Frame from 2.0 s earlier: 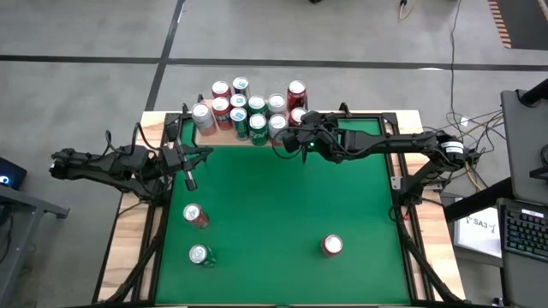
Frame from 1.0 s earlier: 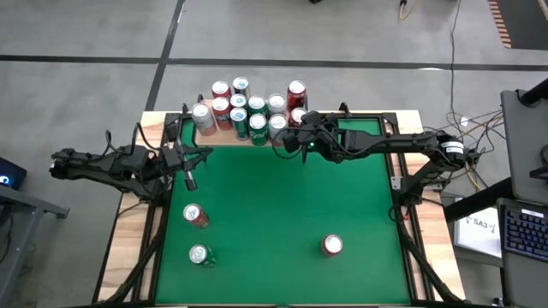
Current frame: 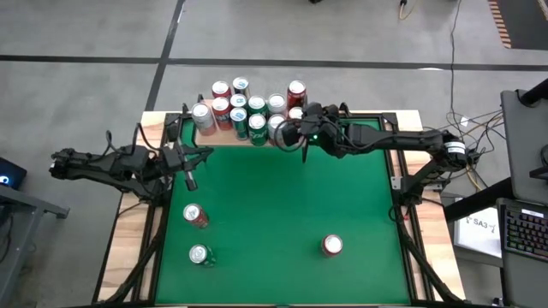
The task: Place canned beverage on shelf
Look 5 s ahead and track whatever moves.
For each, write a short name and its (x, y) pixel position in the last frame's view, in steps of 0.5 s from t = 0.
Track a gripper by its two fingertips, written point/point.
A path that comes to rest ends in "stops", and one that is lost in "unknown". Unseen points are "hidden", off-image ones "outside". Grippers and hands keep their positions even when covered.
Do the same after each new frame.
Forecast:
robot's left gripper: (213, 149)/(213, 149) (224, 153)/(224, 153) (238, 160)/(238, 160) (244, 154)/(244, 154) (244, 153)/(244, 153) (245, 152)/(245, 152) (249, 152)/(249, 152) stops
robot's right gripper: (287, 118)/(306, 109) (285, 116)/(303, 101) (293, 124)/(300, 113) (295, 136)/(295, 136) (296, 148)/(296, 148) (297, 146)/(297, 146) (298, 147)/(298, 147) (297, 136)/(297, 136) (300, 127)/(300, 127) (295, 129)/(295, 129) (297, 124)/(297, 124)

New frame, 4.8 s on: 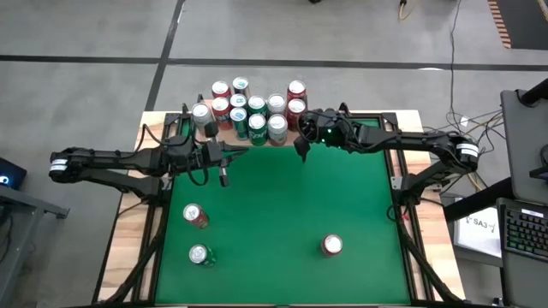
green Sprite can: (202, 256) (202, 256) (202, 256) (202, 256) (202, 256) (202, 256) (202, 256) (203, 256) (204, 257) (205, 257) (214, 249)
robot's left gripper: (248, 149)/(248, 149) (249, 150)/(249, 150) (247, 150)/(247, 150) (231, 161)/(231, 161) (209, 199)/(209, 199) (197, 243)/(197, 244) (198, 244)/(199, 260) (200, 239)/(202, 263) (198, 244)/(202, 267) (202, 249)/(204, 267) (215, 242)/(211, 263)
robot's right gripper: (296, 126)/(296, 126) (298, 121)/(298, 121) (296, 125)/(296, 125) (289, 145)/(290, 145) (288, 155)/(288, 155) (287, 159)/(287, 159) (286, 159)/(286, 159) (287, 159)/(287, 159) (287, 159)/(287, 159) (286, 159)/(286, 159) (284, 174)/(284, 174)

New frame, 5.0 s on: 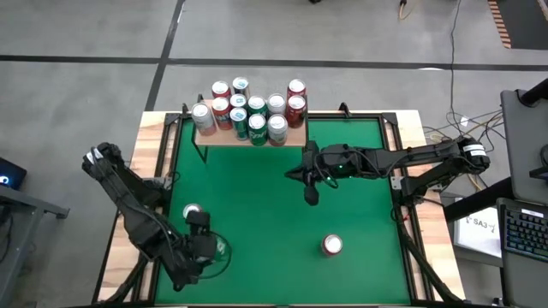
green Sprite can: (214, 249) (239, 235) (260, 223) (266, 215) (268, 215) (268, 203) (269, 188) (269, 173) (263, 171) stops
robot's left gripper: (215, 242)/(211, 263) (250, 217)/(239, 235) (261, 214)/(247, 228) (268, 208)/(253, 220) (269, 207)/(255, 219) (267, 182)/(252, 201) (236, 159)/(230, 183) (235, 156)/(238, 180) (245, 161)/(250, 184) (254, 158)/(261, 180) (258, 162)/(263, 180)
robot's right gripper: (284, 174)/(284, 174) (287, 201)/(287, 199) (286, 219)/(282, 203) (276, 227)/(269, 205) (267, 228)/(261, 209) (265, 213)/(263, 194) (270, 203)/(270, 184) (263, 184)/(266, 164) (256, 181)/(261, 162) stops

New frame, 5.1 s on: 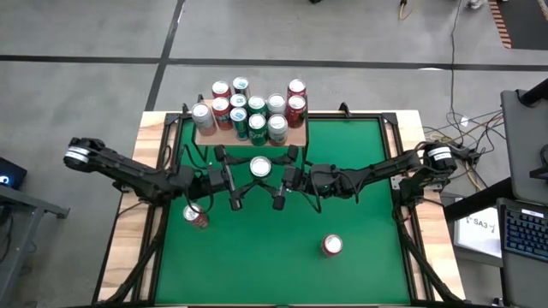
green Sprite can: (261, 170) (259, 171) (260, 169) (260, 168) (259, 170) (259, 170) (253, 169) (250, 171) (255, 169) (256, 168) (257, 160)
robot's left gripper: (258, 162)/(263, 180) (256, 162)/(262, 185) (256, 158)/(263, 179) (256, 157)/(263, 176) (257, 156)/(264, 178) (257, 159)/(263, 178) (250, 157)/(255, 175) (248, 160)/(253, 177) (252, 159)/(259, 176) (254, 159)/(261, 177) (249, 154)/(258, 176)
robot's right gripper: (254, 179)/(259, 160) (254, 178)/(260, 160) (254, 177)/(260, 159) (254, 177)/(260, 159) (254, 178)/(260, 160) (253, 179)/(260, 159) (255, 178)/(263, 157) (253, 180)/(261, 158) (249, 176)/(258, 156) (249, 172)/(257, 154) (250, 162)/(259, 145)

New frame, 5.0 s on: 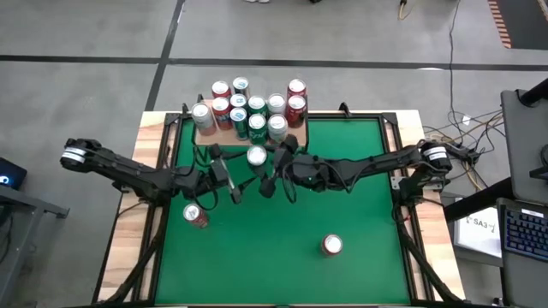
green Sprite can: (257, 160) (257, 152) (253, 152) (255, 148) (255, 145) (255, 143) (256, 141) stops
green Sprite can: (258, 130) (258, 130) (258, 130) (258, 129) (258, 127) (259, 125) (260, 123) stops
robot's left gripper: (249, 154)/(258, 176) (237, 156)/(243, 178) (240, 168)/(243, 179) (249, 170)/(250, 174) (253, 165)/(255, 167) (255, 159)/(256, 162) (261, 156)/(263, 159) (261, 154)/(262, 156) stops
robot's right gripper: (250, 162)/(259, 145) (249, 154)/(260, 140) (244, 151)/(258, 140) (248, 145)/(262, 135) (248, 142)/(262, 133) (248, 137)/(263, 129) (249, 133)/(264, 125) stops

